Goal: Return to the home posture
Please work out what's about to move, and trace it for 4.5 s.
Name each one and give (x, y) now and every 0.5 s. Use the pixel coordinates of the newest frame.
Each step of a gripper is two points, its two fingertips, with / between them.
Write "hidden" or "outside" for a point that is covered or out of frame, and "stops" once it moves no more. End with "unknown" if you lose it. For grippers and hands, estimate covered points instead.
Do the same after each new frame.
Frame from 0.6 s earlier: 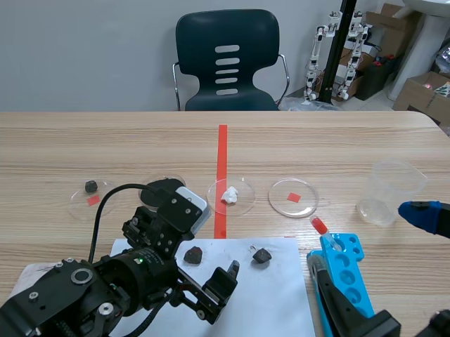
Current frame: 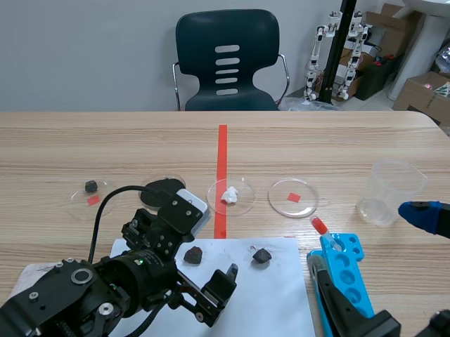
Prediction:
robot's left gripper: (183, 233)/(229, 265) (164, 220)/(212, 252) (78, 207)/(129, 241) (29, 182)/(92, 226) (26, 189)/(90, 237) (26, 190)/(90, 239) (26, 190)/(90, 239) (26, 190)/(90, 239) (31, 193)/(93, 243) (31, 196)/(93, 246)

